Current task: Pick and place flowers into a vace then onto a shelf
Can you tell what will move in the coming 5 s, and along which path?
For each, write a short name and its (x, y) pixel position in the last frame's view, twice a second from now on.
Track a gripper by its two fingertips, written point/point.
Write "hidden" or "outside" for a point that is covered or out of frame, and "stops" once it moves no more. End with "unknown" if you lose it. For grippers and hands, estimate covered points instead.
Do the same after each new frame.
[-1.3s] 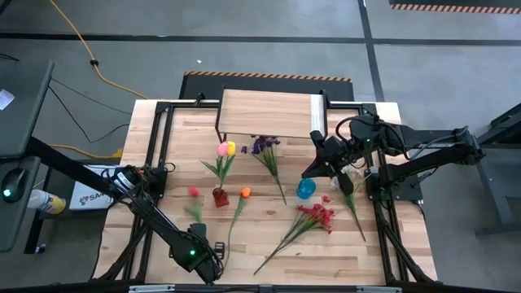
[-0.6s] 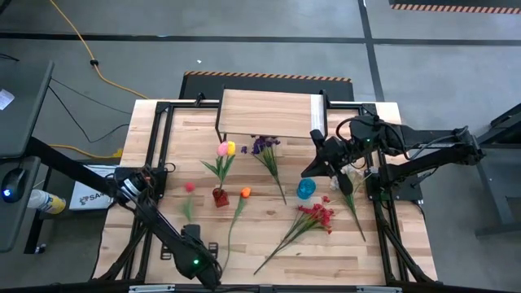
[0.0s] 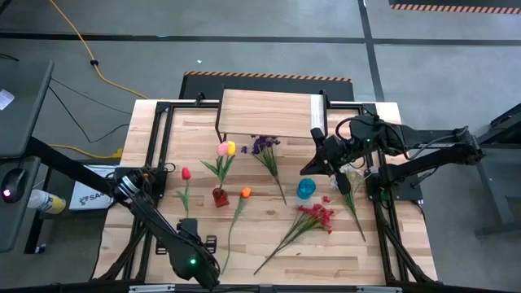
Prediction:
red tulip: (186, 208) (192, 186) (197, 164) (202, 147) (201, 151) (199, 155) (199, 158) (203, 157) (204, 158) (206, 160) (210, 162)
robot's left gripper: (186, 238)/(186, 238) (192, 230)/(192, 230) (200, 214)/(200, 214) (204, 178)/(204, 178) (208, 177)/(208, 177) (208, 186)/(208, 186) (208, 186)/(208, 186) (213, 182)/(213, 182) (215, 185)/(215, 185) stops

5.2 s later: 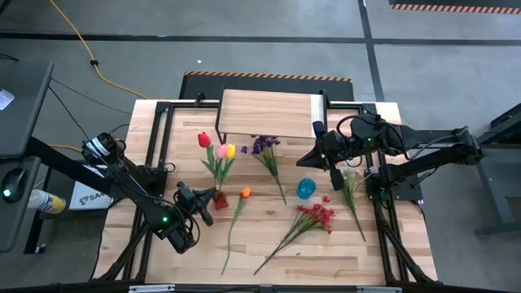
robot's left gripper: (216, 189)/(216, 190) (215, 190)/(218, 192) (215, 191)/(218, 194) (214, 190)/(218, 194) (212, 187)/(217, 193) (211, 183)/(216, 189) (211, 182)/(216, 188) (211, 185)/(216, 191) (211, 182)/(217, 188) (213, 176)/(219, 181) (215, 180)/(221, 185)

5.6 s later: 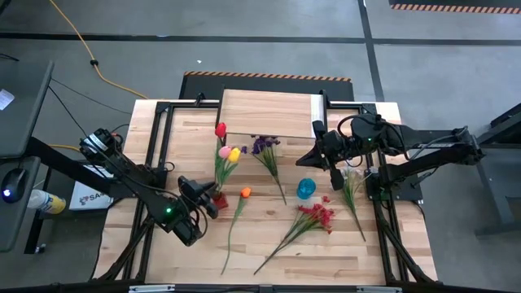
red tulip: (219, 156) (223, 157) (225, 158) (225, 163) stops
yellow tulip: (228, 171) (229, 180) (229, 181) stops
robot's left gripper: (216, 183)/(219, 185) (217, 184)/(218, 184) (218, 184)/(218, 184) (219, 188)/(219, 188) (218, 189)/(220, 191) (217, 188)/(220, 191) (217, 188)/(221, 192) (215, 186)/(223, 193) (212, 185)/(222, 195) (206, 194)/(214, 205) (214, 217)/(219, 225)

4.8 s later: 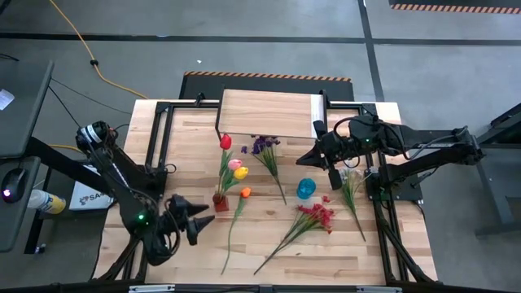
robot's left gripper: (210, 208)/(215, 218) (221, 234)/(224, 243) (219, 247)/(224, 254) (221, 253)/(229, 259) (218, 236)/(230, 243) (223, 233)/(235, 240) (229, 231)/(241, 238) (229, 230)/(241, 237) (226, 230)/(238, 235) (226, 230)/(238, 235) (225, 232)/(231, 234)

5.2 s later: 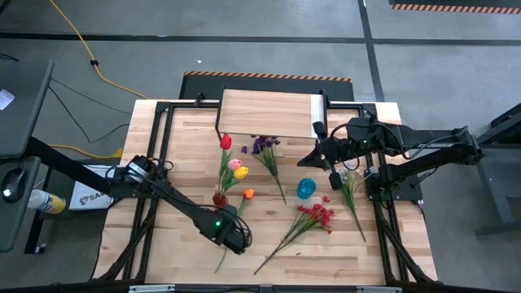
orange tulip: (236, 222) (235, 223) (239, 236) (239, 232) (241, 219) (244, 209) (231, 203) (219, 194) (217, 183) stops
robot's left gripper: (228, 232)/(228, 232) (226, 232)/(226, 232) (223, 249)/(223, 249) (236, 239)/(236, 239) (232, 219)/(232, 219) (241, 200)/(241, 200) (229, 209)/(229, 209) (215, 191)/(215, 191) (215, 181)/(215, 181) (217, 183)/(217, 183) (215, 185)/(217, 186)

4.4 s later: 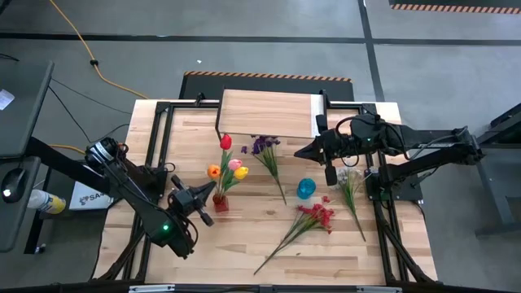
robot's left gripper: (216, 182)/(216, 182) (217, 185)/(217, 185) (212, 185)/(216, 188) (203, 197)/(207, 201) (200, 220)/(204, 223) (204, 226)/(207, 229) (204, 233)/(207, 237) (200, 238)/(203, 242) stops
robot's right gripper: (294, 155)/(294, 155) (294, 155)/(294, 155) (294, 155)/(294, 155) (295, 158)/(295, 158) (314, 184)/(314, 184) (358, 196)/(358, 196) (356, 202)/(358, 200) (349, 215)/(356, 207) (342, 206)/(352, 200) (344, 197)/(347, 196) (349, 200)/(350, 200)

